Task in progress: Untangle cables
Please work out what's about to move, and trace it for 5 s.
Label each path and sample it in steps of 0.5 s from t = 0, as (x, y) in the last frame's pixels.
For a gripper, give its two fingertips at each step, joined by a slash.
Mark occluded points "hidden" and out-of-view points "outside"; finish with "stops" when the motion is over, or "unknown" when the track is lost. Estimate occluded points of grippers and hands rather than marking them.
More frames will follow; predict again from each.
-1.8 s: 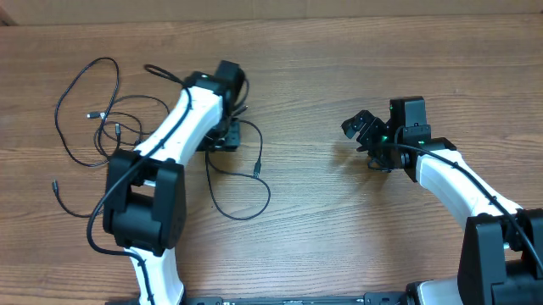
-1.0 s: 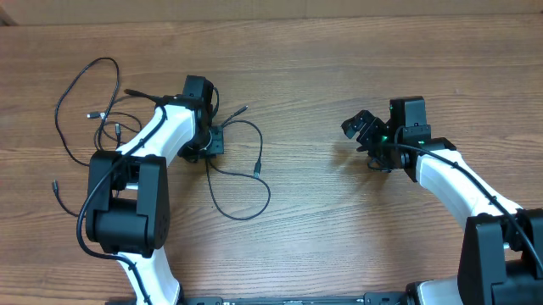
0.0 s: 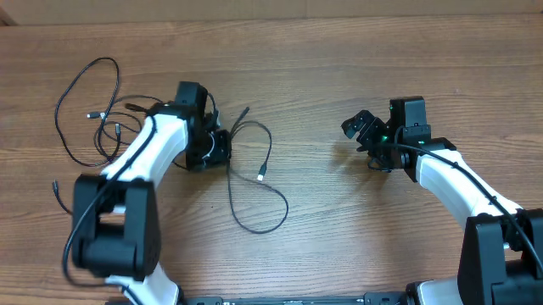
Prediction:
thin black USB cable: (255, 175) (252, 147) (224, 126) (187, 126) (173, 133) stops
robot's left gripper: (229, 162)/(229, 162) (230, 117)/(230, 117) (183, 65)/(183, 65) (84, 36)/(84, 36) (78, 102)/(79, 101) (122, 95)/(157, 96) (186, 110)/(217, 111) (236, 139)/(269, 148) (248, 157)/(279, 167) (258, 164)/(274, 168) (264, 163)/(272, 166)

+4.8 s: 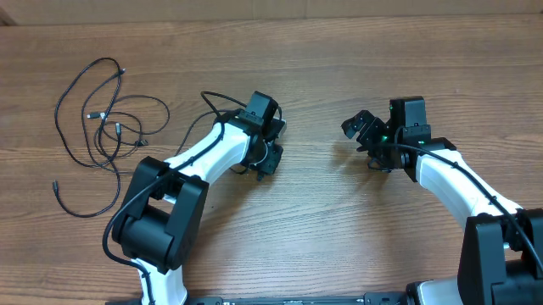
thin black USB cable: (171, 135) (170, 134) (169, 134) (148, 128) (127, 127) stops
robot's left gripper: (264, 164)/(274, 167) (266, 161)/(269, 162) (261, 162)/(261, 162) (183, 108)/(184, 108) (66, 117)/(67, 117) (116, 121)/(152, 100) (191, 147)/(228, 138) (228, 175)/(264, 171) (235, 155)/(270, 152) (240, 147)/(275, 145) (275, 160)/(310, 167)
robot's right gripper: (345, 126)/(371, 149) (345, 126)/(371, 149) (345, 126)/(371, 149) (345, 126)/(371, 149) (345, 126)/(371, 149) (345, 126)/(371, 149) (345, 126)/(371, 149) (345, 126)/(371, 149) (345, 126)/(371, 149) (356, 103)/(382, 125) (391, 102)/(415, 115)

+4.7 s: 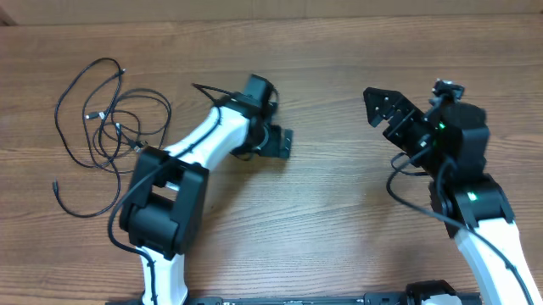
robot's left gripper: (254, 151)/(289, 152) (276, 160)/(311, 167) (276, 134)/(315, 144) (246, 123)/(292, 147) (243, 141)/(289, 162) (207, 129)/(254, 171) (181, 175)/(226, 227) (206, 179)/(244, 220) (226, 184)/(260, 214) (229, 192)/(262, 217) (229, 192)/(262, 217)
robot's right gripper: (369, 94)/(394, 114) (405, 121)/(429, 128) (389, 166)/(413, 172) (366, 213)/(392, 231) (367, 212)/(393, 230) (388, 172)/(409, 171) (399, 175)/(420, 166) (395, 174)/(416, 165) (376, 176)/(397, 175) stops

